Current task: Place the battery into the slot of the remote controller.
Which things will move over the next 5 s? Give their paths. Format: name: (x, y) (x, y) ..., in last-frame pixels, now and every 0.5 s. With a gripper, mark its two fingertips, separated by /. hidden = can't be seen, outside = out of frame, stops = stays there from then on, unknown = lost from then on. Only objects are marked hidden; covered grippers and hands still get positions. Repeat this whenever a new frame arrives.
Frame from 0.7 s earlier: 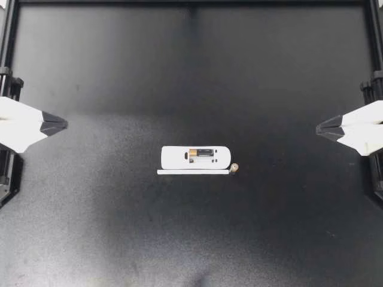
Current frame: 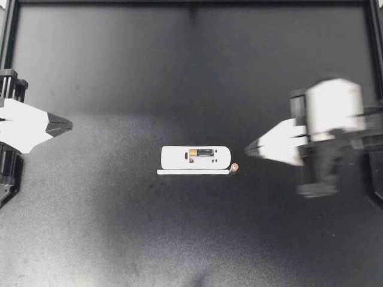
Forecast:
black and copper battery: (233, 169) (233, 169) (233, 169) (233, 169) (230, 169) (226, 169) (217, 162) (210, 157) (208, 157) (208, 158) (205, 159)
robot's left gripper: (57, 125)/(57, 125) (59, 126)/(59, 126) (60, 127)/(60, 127) (61, 129)/(61, 129) (61, 129)/(61, 129) (70, 133)/(70, 133) (136, 141)/(136, 141) (163, 150)/(163, 150) (168, 154)/(168, 154) stops
robot's right gripper: (260, 148)/(260, 148) (241, 157)/(241, 157) (238, 176)/(239, 148) (235, 180)/(236, 154) (235, 180)/(236, 158) (234, 174)/(234, 163) (221, 164)/(222, 153) (217, 160)/(218, 149) (215, 161)/(216, 150) (216, 161)/(217, 150) (213, 162)/(214, 152)

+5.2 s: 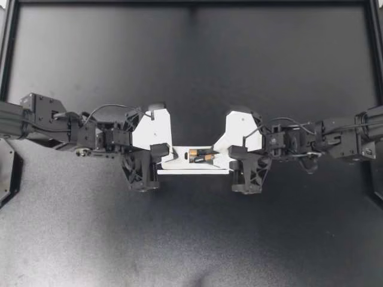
robot's left gripper: (168, 154)/(168, 154) (168, 155)/(168, 155) (168, 155)/(168, 155) (168, 155)/(168, 155) (168, 155)/(168, 155) (168, 155)/(168, 155) (170, 154)/(170, 154) (197, 154)/(197, 154) (201, 156)/(201, 156) (186, 153)/(186, 153) (170, 148)/(170, 148)
robot's right gripper: (212, 164)/(213, 151) (207, 173)/(210, 147) (218, 154)/(224, 150) (225, 157)/(226, 156) (221, 155)/(222, 155) (216, 158)/(218, 158) (222, 159)/(223, 159) (236, 156)/(237, 155) (236, 156)/(237, 155) (222, 154)/(222, 152) (218, 149)/(218, 147)

